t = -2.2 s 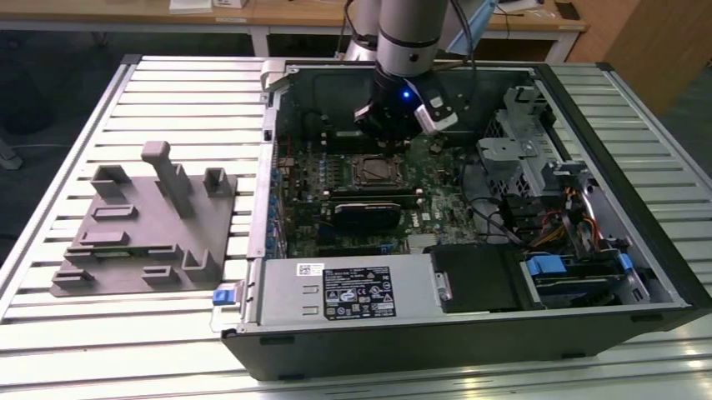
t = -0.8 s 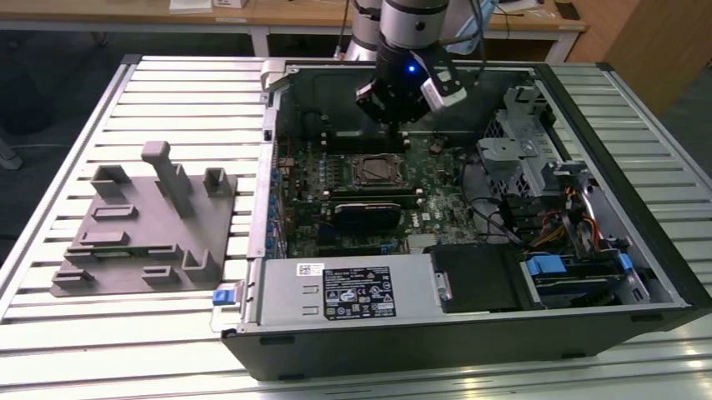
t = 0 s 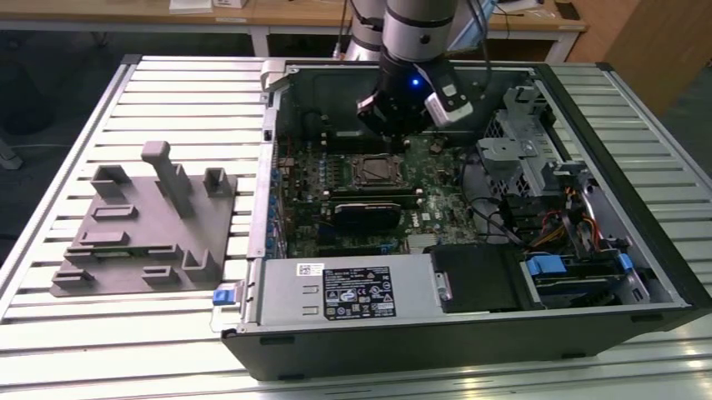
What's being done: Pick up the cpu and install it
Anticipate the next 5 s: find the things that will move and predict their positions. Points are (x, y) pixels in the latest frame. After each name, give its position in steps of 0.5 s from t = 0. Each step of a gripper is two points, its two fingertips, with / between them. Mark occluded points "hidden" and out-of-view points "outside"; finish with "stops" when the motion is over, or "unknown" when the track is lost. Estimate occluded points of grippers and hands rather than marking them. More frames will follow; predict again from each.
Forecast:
gripper: (392, 158)/(392, 158) (392, 162)/(392, 162) (392, 167)/(391, 167) (392, 173)/(391, 173) (386, 177)/(386, 177) (382, 180)/(382, 180) (374, 181)/(373, 181) (371, 184)/(371, 184) stops

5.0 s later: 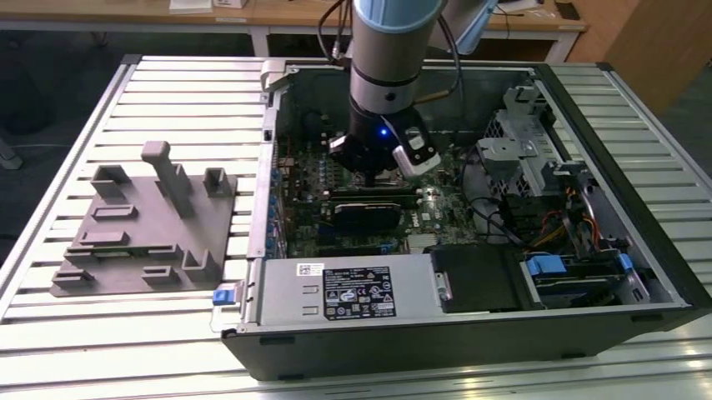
gripper: (368, 187)/(367, 187) (366, 188)/(366, 188) (365, 189)/(364, 189) (363, 190)/(363, 190) (360, 189)/(360, 189) (358, 191)/(358, 191) stops

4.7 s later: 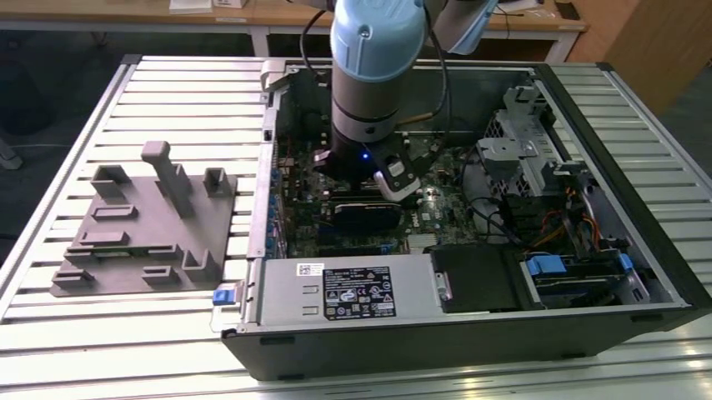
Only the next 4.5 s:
gripper: (354, 191)/(354, 191) (353, 191)/(353, 191) (352, 191)/(352, 191) (352, 191)/(351, 191) (351, 191)/(351, 191) (350, 191)/(350, 191) (350, 189)/(349, 189) (350, 185)/(349, 185) (350, 180)/(350, 180) (350, 175)/(350, 175)

